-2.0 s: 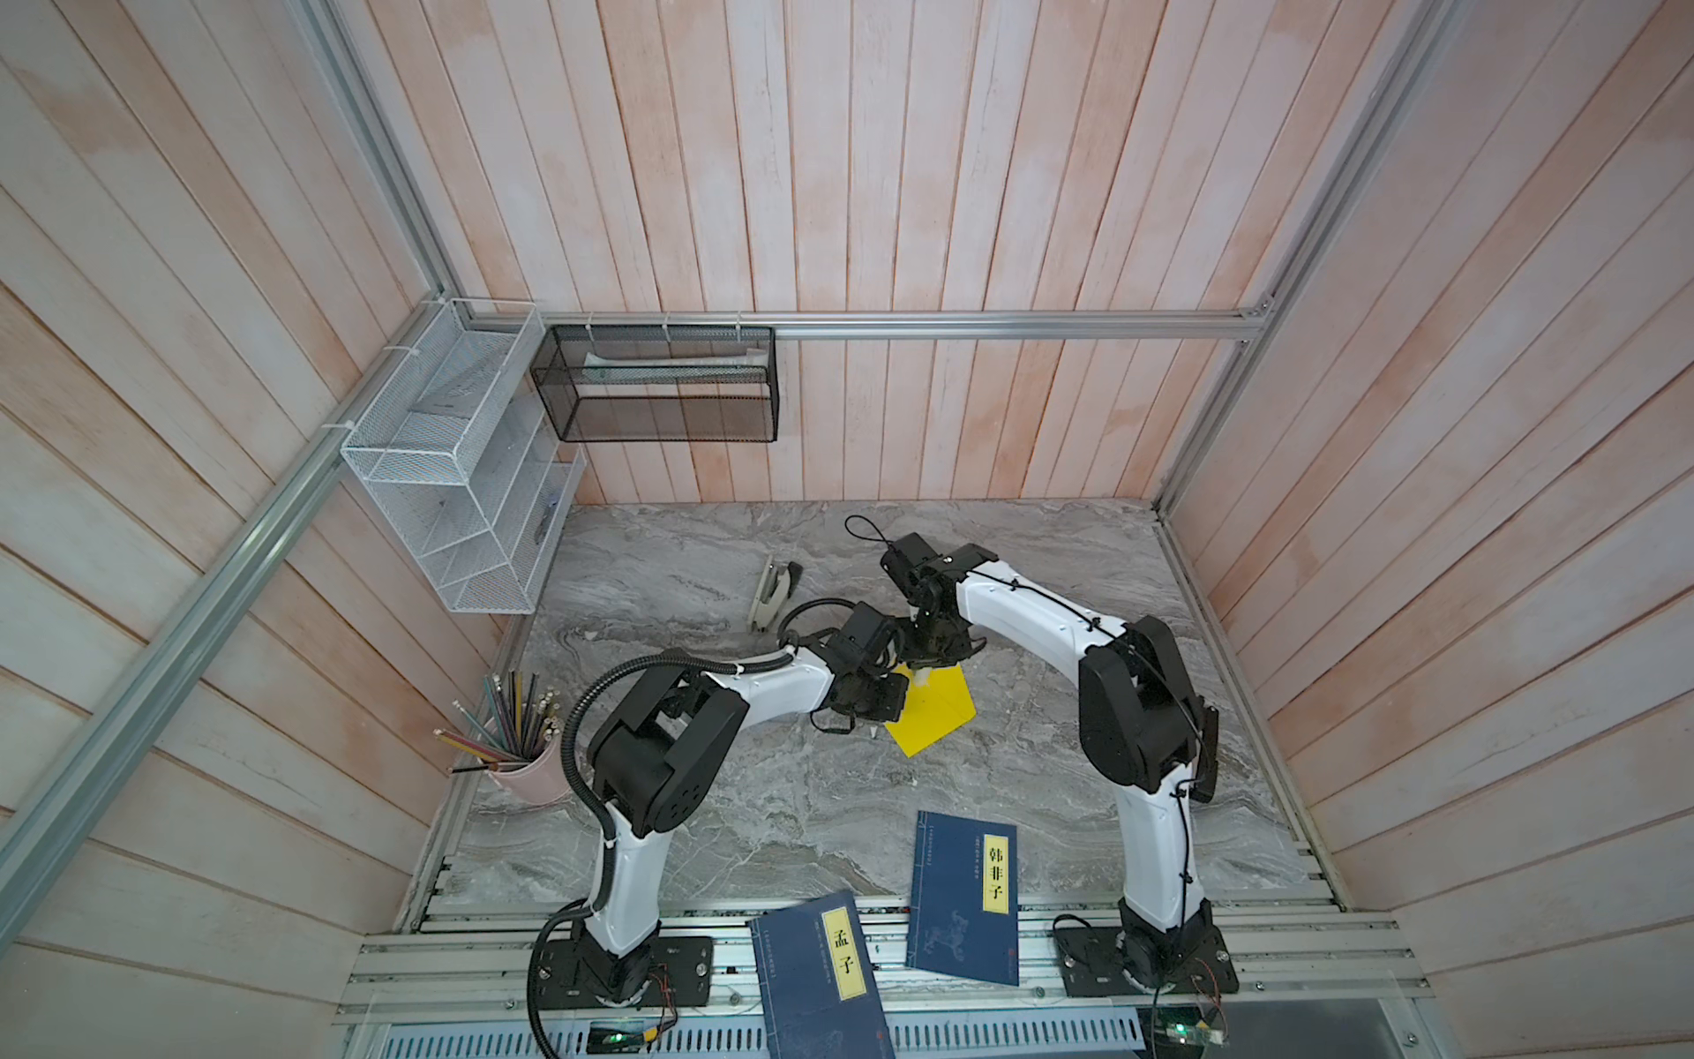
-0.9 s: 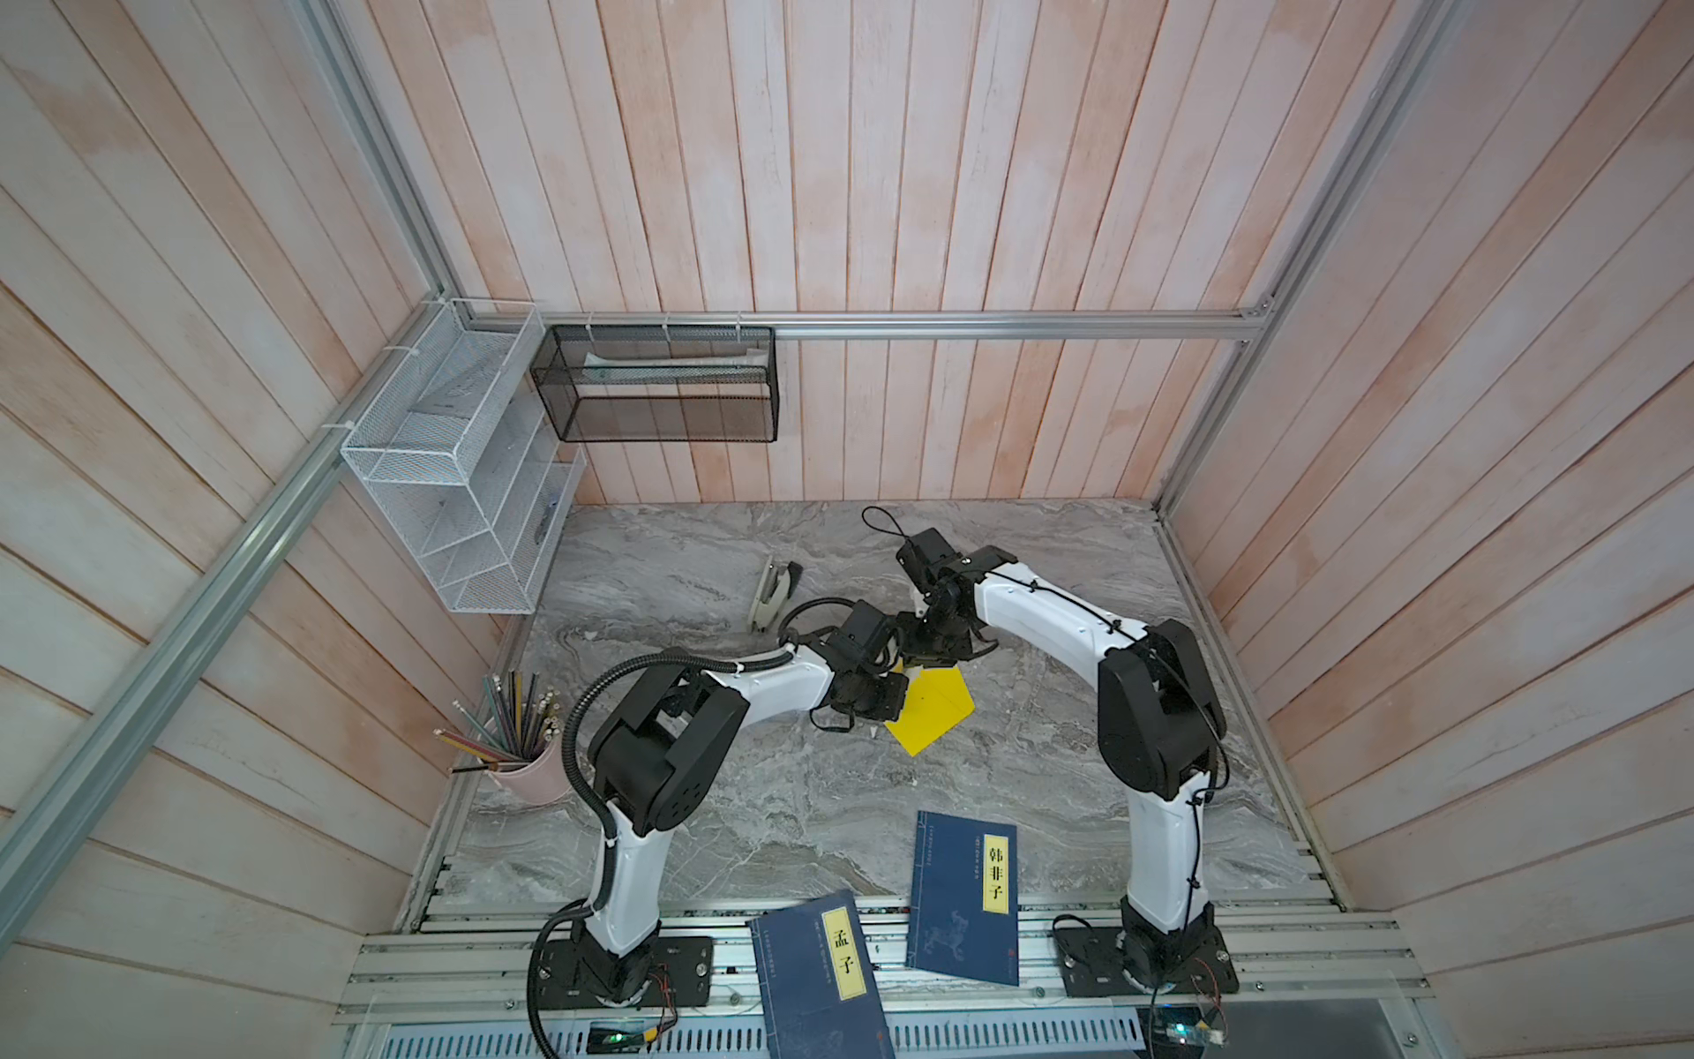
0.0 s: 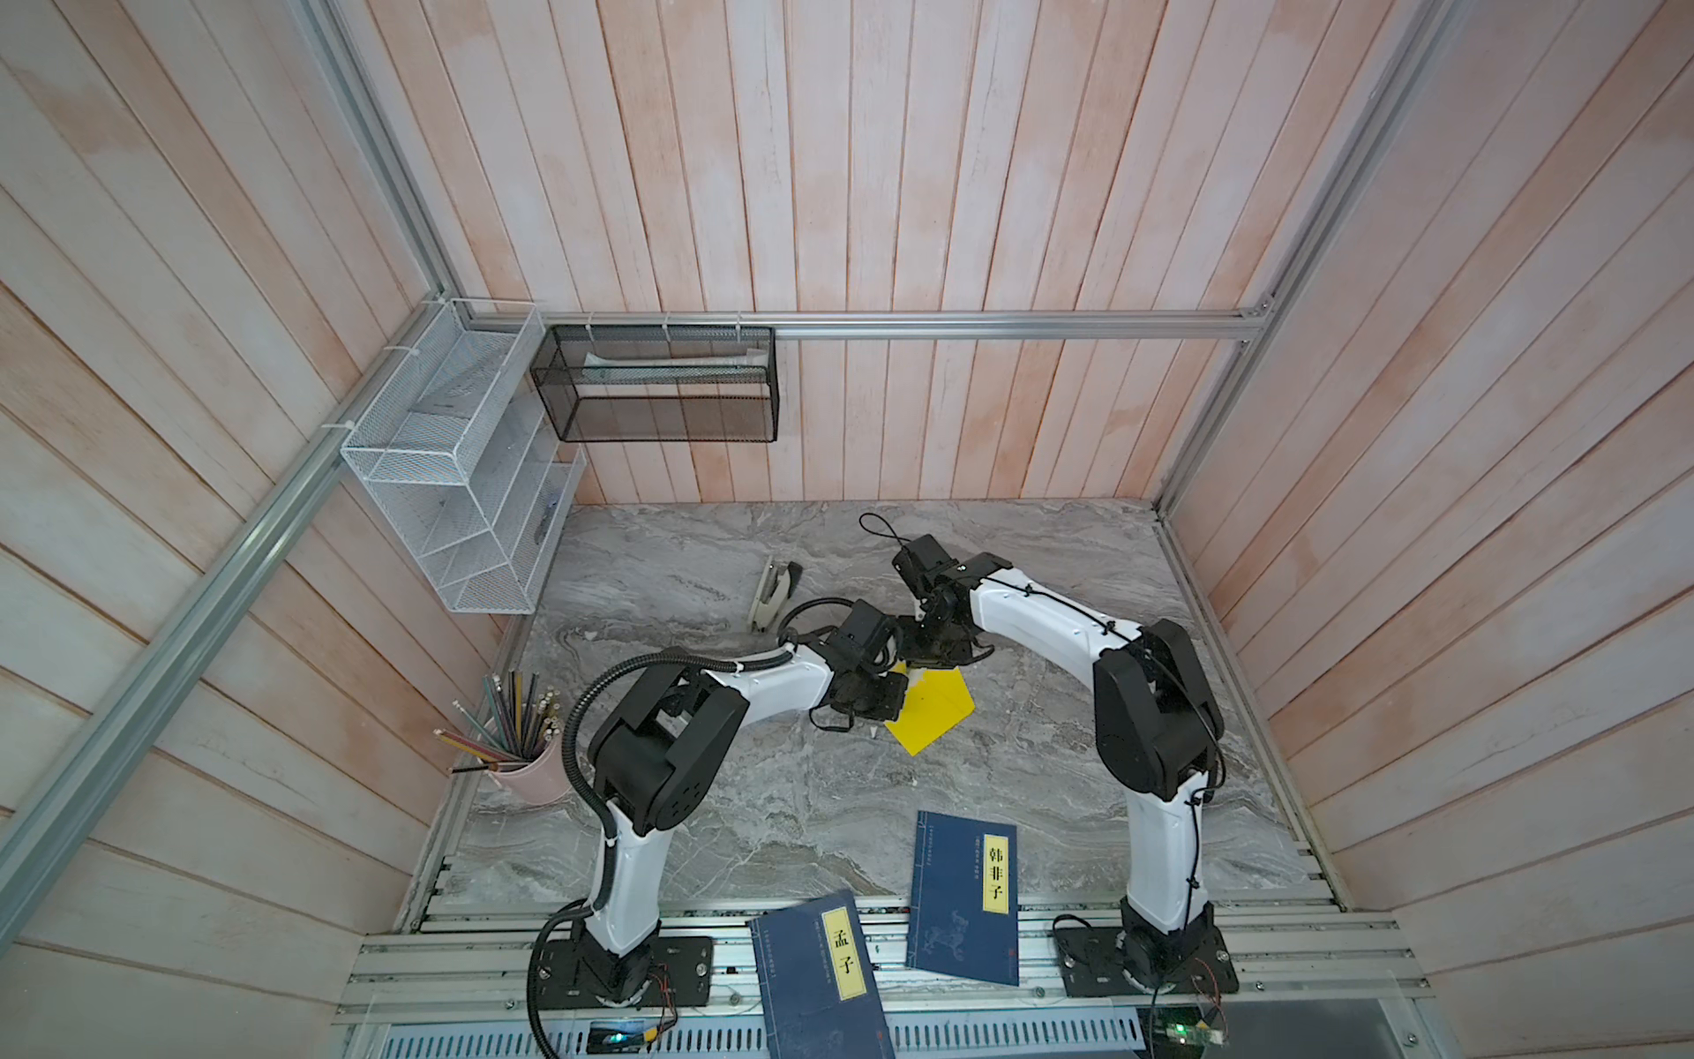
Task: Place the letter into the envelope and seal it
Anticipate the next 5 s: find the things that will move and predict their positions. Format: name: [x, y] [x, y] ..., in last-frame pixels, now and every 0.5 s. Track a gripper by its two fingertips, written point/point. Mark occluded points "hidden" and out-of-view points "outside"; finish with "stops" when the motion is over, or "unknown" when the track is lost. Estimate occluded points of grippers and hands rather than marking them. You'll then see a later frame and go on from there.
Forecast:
white glue stick: [916, 662] [916, 659] hidden [983, 606] [966, 617] [955, 612] [940, 620] [910, 617] [868, 601] [860, 633] [860, 676]
robot's left gripper: [894, 708]/[896, 708] [894, 708]/[896, 708] [884, 705]/[893, 707] [880, 645]/[909, 648] [893, 626]/[917, 620] [913, 607]/[927, 599] [930, 612]/[940, 605] [932, 609]/[937, 605] [872, 583]/[881, 579] [849, 637]/[860, 632] [853, 675]/[864, 670]
robot's right gripper: [910, 664]/[925, 665] [910, 646]/[924, 648] [964, 633]/[979, 636] [983, 595]/[995, 595] [956, 621]/[969, 612] [947, 616]/[962, 604] [923, 629]/[937, 617] [918, 631]/[933, 618] [915, 664]/[957, 622] [956, 580]/[986, 574] [947, 601]/[960, 603]

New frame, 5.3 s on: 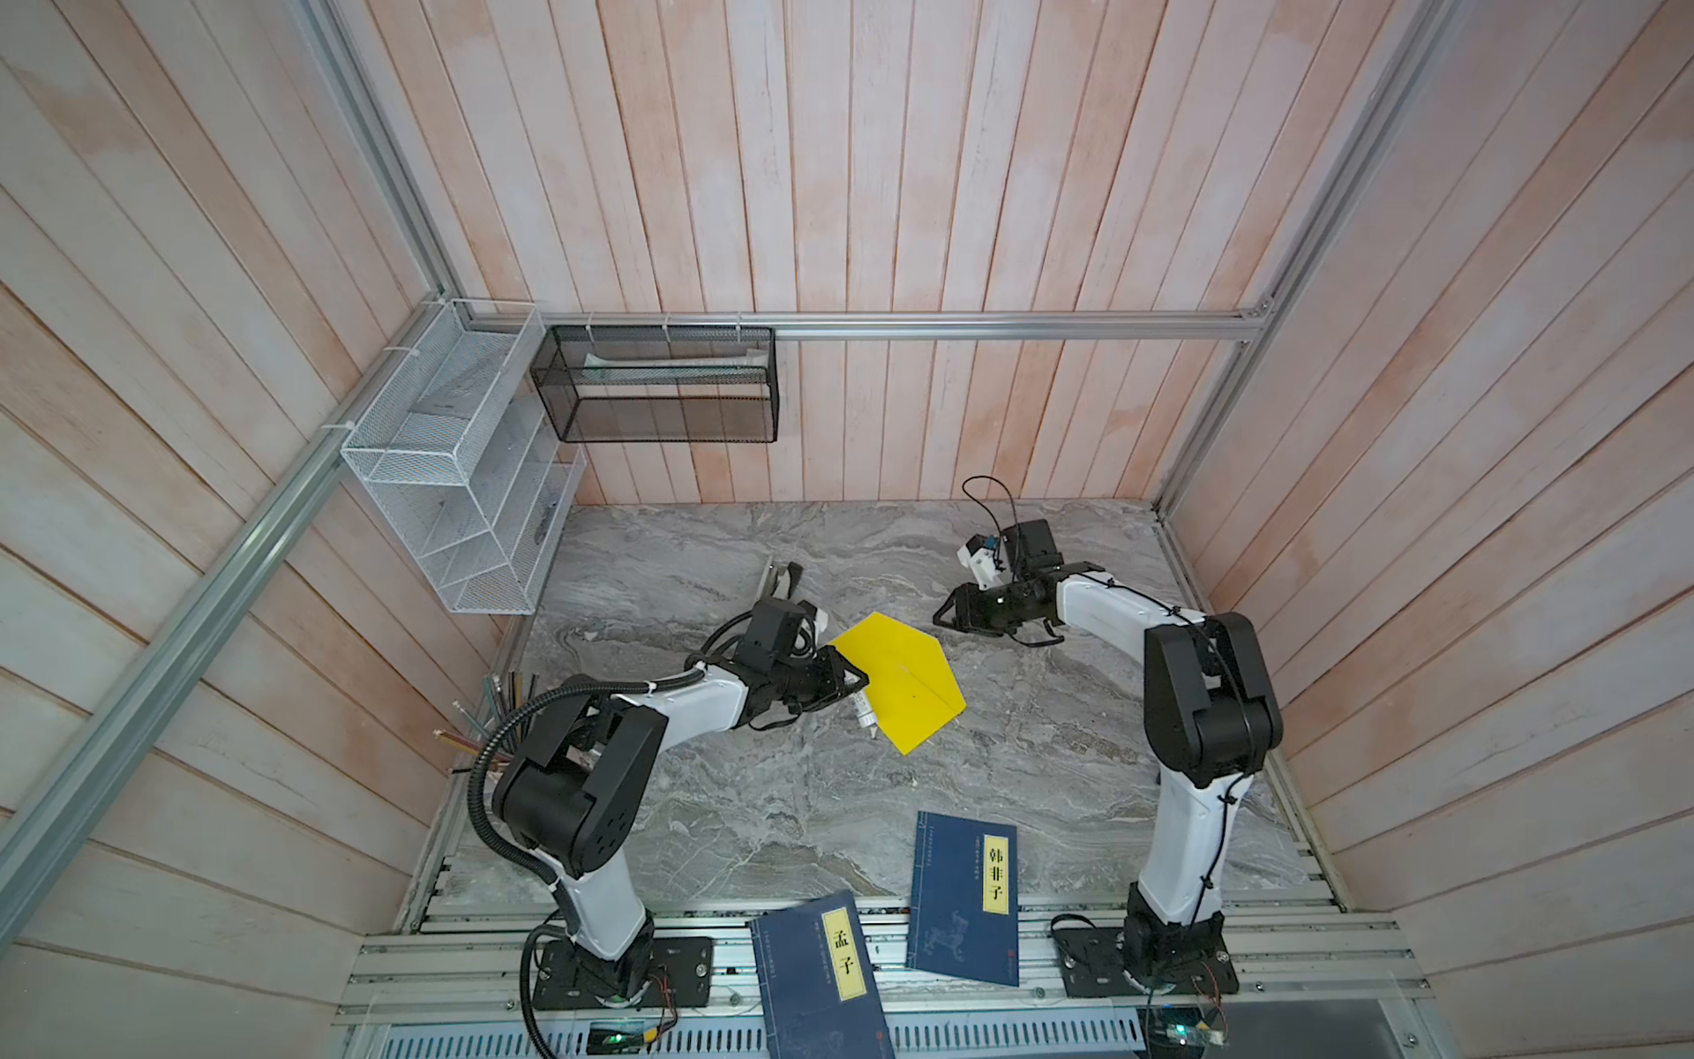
robot's right gripper: [933, 619]/[950, 623] [923, 641]/[938, 643] [934, 666]/[935, 666] [949, 667]/[949, 667] [935, 675]/[938, 675] [918, 681]/[934, 679] [902, 689]/[916, 688] [960, 648]/[964, 649] [951, 667]/[952, 667] [926, 678]/[927, 678] [912, 687]/[913, 687]

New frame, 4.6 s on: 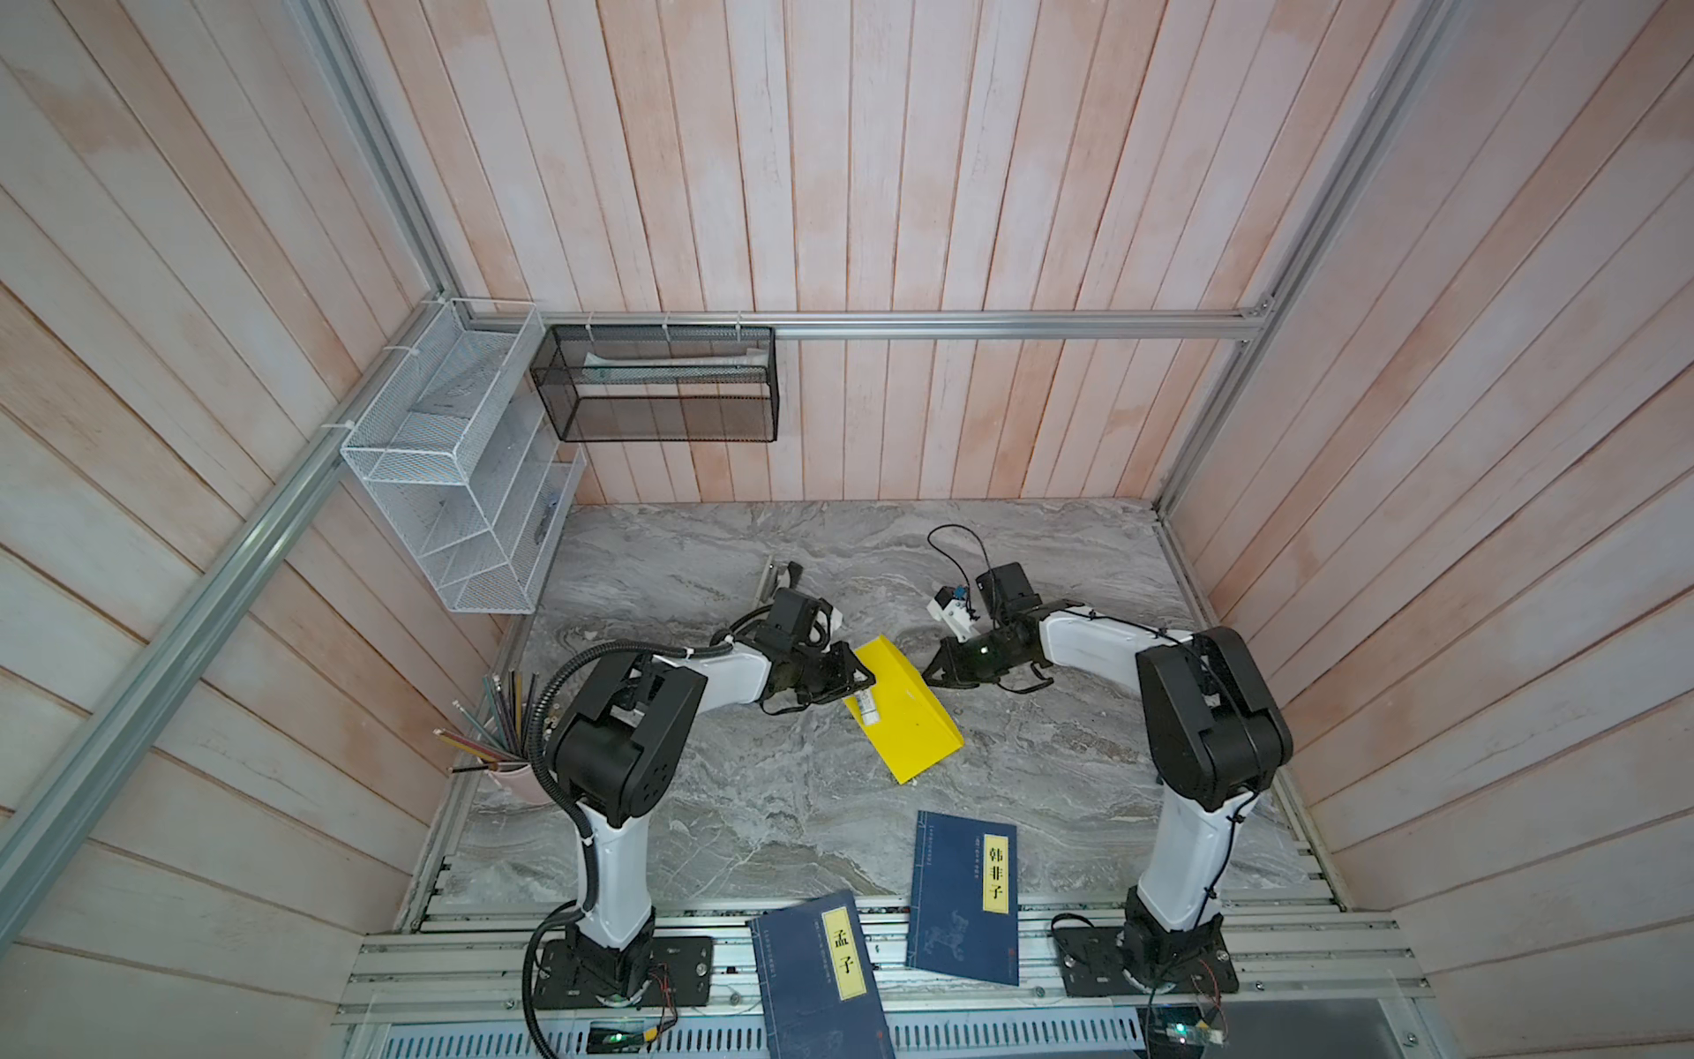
robot's right gripper: [922, 681]/[922, 681] [909, 692]/[910, 692] [905, 697]/[906, 697] [906, 701]/[906, 701] [905, 700]/[906, 700] [896, 697]/[897, 697] [899, 701]/[900, 701] [887, 698]/[888, 698] stops

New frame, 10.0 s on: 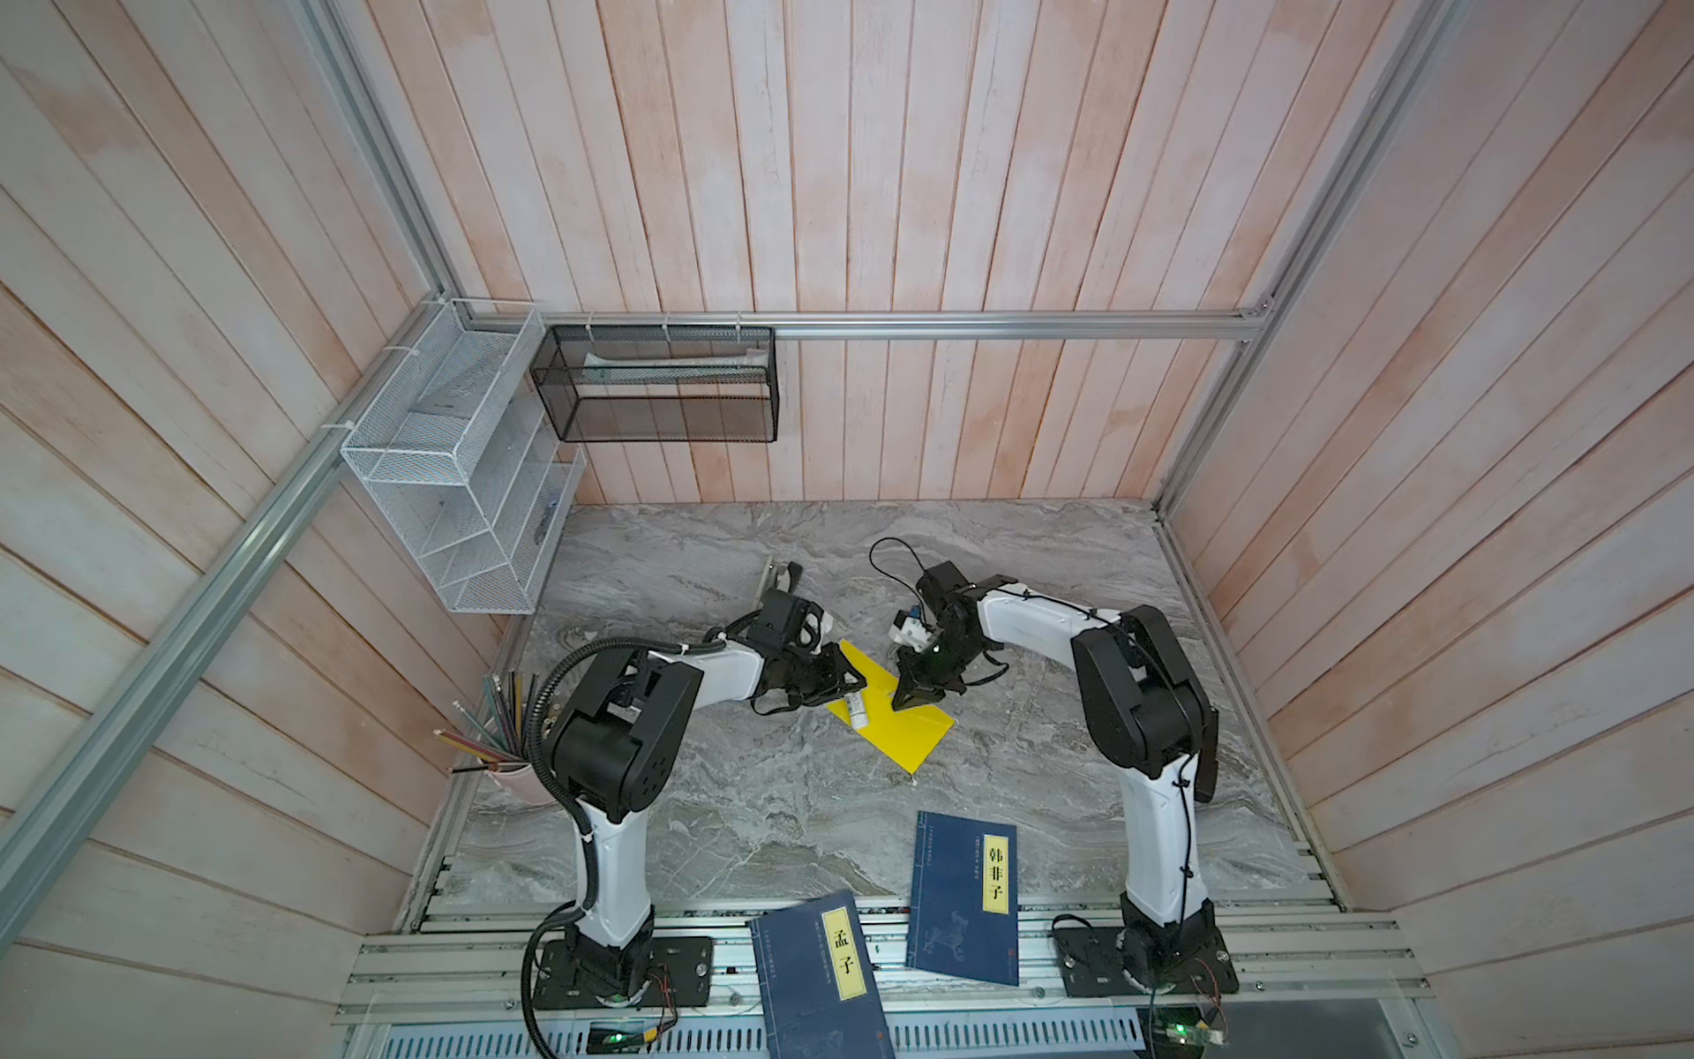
white glue stick: [855, 699] [852, 702] [850, 694] [871, 625] [894, 606] [912, 613] [924, 625] [927, 623] [929, 616] [927, 612] [913, 606]
robot's left gripper: [853, 689]/[864, 684] [852, 691]/[863, 685] [848, 684]/[860, 679] [872, 613]/[884, 610] [900, 586]/[913, 588] [923, 597]/[934, 605] [936, 605]/[946, 616] [927, 607]/[943, 627] [931, 602]/[946, 620] [935, 603]/[943, 613] [917, 593]/[926, 602]
robot's right gripper: [893, 709]/[894, 709] [884, 701]/[885, 701] [897, 661]/[907, 661] [928, 647]/[941, 641] [925, 663]/[943, 640] [909, 661]/[923, 634] [901, 646]/[906, 634] [900, 642]/[904, 631] [902, 636]/[905, 624] [900, 640]/[905, 622] [909, 664]/[918, 637]

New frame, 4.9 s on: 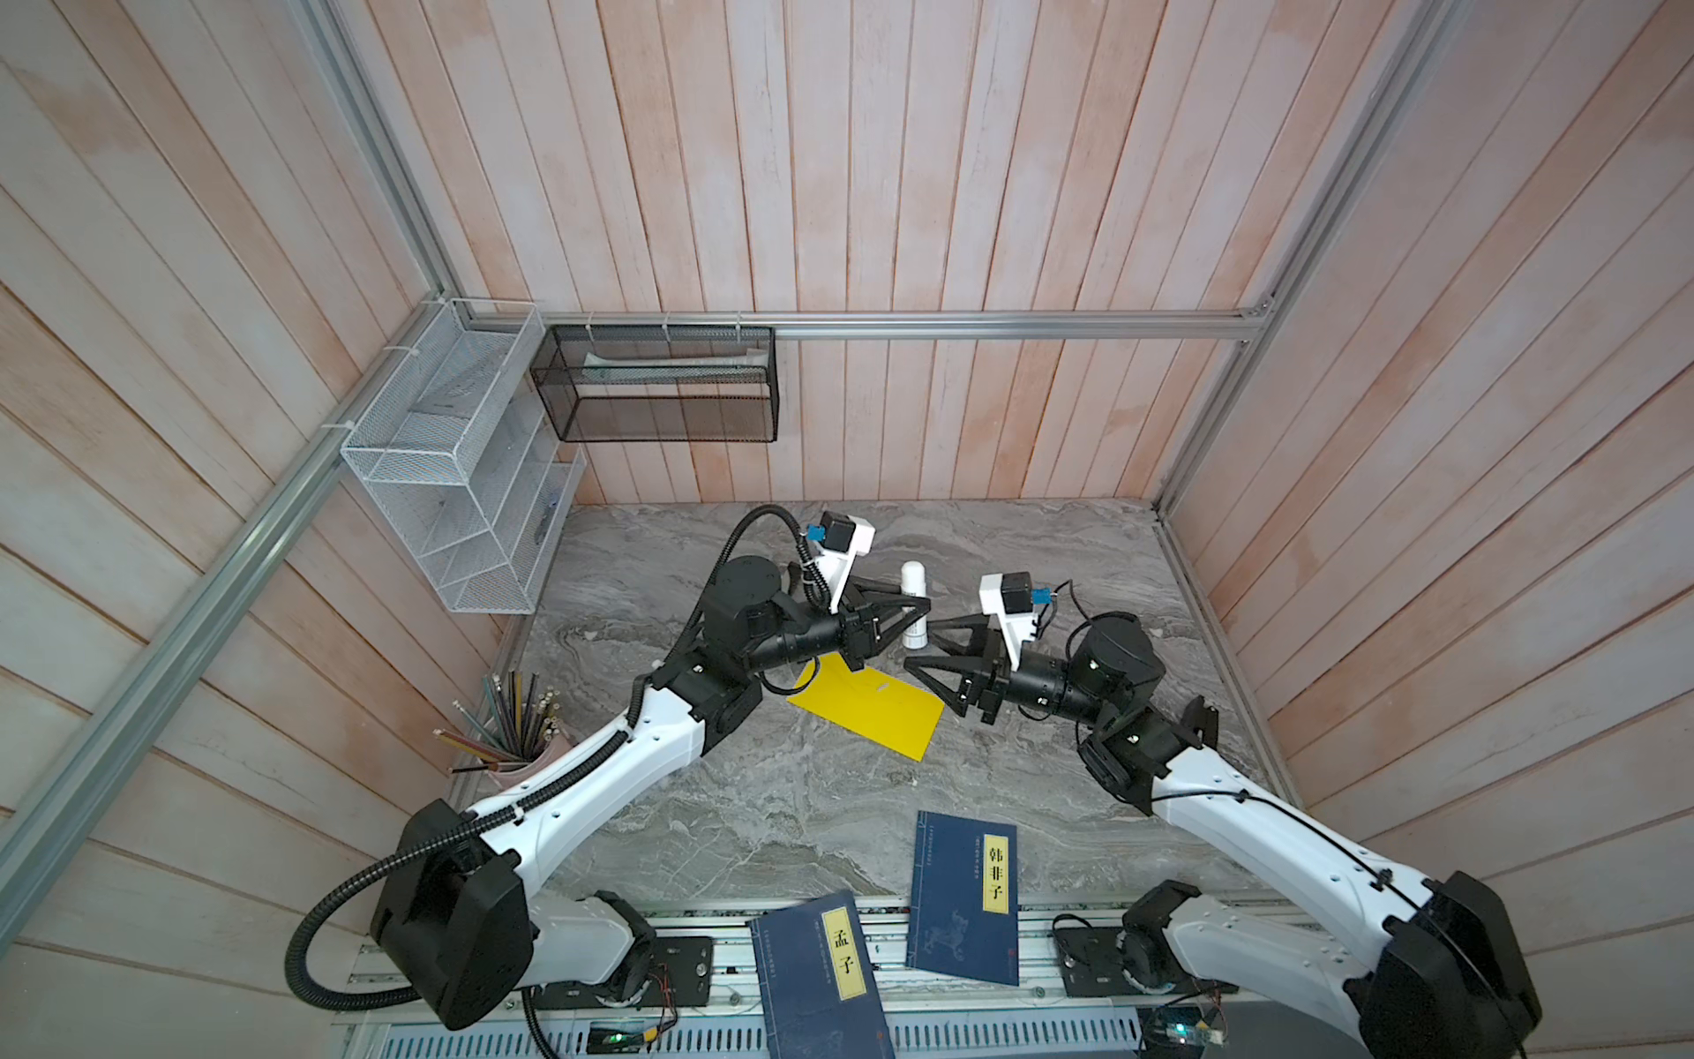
white glue stick: [913, 604] [912, 611] [911, 619] [895, 607] [878, 594] [861, 581] [887, 600] [898, 612] stops
robot's left gripper: [919, 596]/[928, 605] [917, 605]/[926, 615] [919, 610]/[927, 621] [912, 598]/[922, 608] [890, 581]/[903, 589] [862, 570]/[874, 575] [900, 592]/[905, 602] [909, 603]/[912, 614] [913, 616]/[916, 627] stops
robot's right gripper: [906, 660]/[916, 629] [900, 671]/[906, 647] [897, 659]/[900, 647] [890, 643]/[896, 632] [875, 620]/[890, 610] [878, 635]/[916, 593] [902, 679]/[908, 639] [897, 678]/[896, 648] [895, 667]/[894, 646] stops

